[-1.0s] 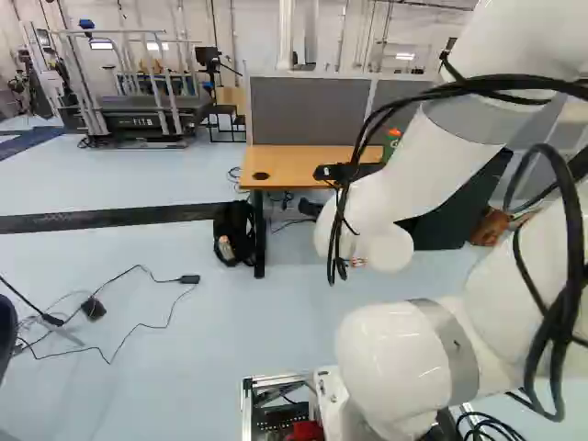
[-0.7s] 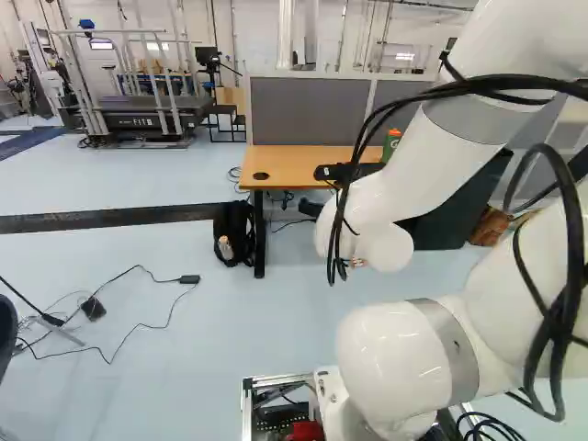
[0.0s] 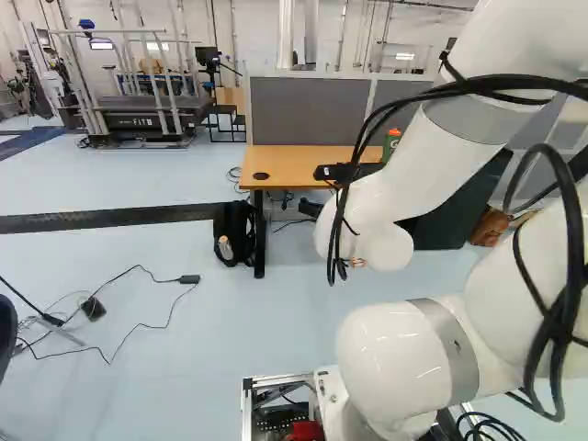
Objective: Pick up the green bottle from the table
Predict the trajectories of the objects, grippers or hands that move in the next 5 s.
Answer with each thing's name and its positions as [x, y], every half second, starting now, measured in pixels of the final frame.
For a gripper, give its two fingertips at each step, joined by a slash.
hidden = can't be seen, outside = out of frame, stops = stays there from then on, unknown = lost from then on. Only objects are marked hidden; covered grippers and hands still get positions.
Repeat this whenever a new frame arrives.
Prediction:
green bottle with orange cap: [391, 149] [394, 152] [392, 156] [369, 158] [345, 159] [326, 162] [322, 169] [319, 176] [317, 181] stops
robot's right gripper: [300, 196]/[341, 195] [300, 196]/[341, 195] [300, 196]/[341, 195] [300, 196]/[341, 195] [300, 196]/[341, 195] [300, 196]/[341, 195] [300, 196]/[341, 195] [300, 196]/[341, 195] [301, 191]/[340, 190] [302, 183]/[339, 183] [299, 177]/[333, 176]

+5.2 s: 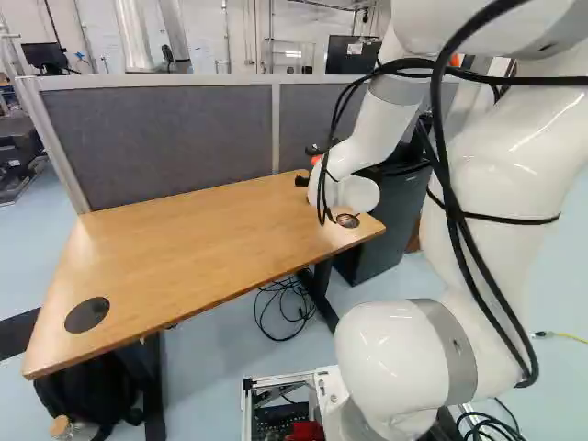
green bottle with orange cap: [317, 181] [317, 181] [317, 181] [316, 176] [316, 168] [317, 162] [321, 159] [324, 162] [324, 169] [325, 185] [325, 201]
robot's right gripper: [296, 175]/[330, 173] [294, 170]/[326, 168] [298, 167]/[317, 166] [300, 162]/[316, 161] [301, 153]/[317, 152] [303, 147]/[320, 146] [307, 141]/[325, 140] [309, 142]/[328, 140] [308, 151]/[328, 150] [308, 173]/[328, 172] [309, 190]/[329, 190]

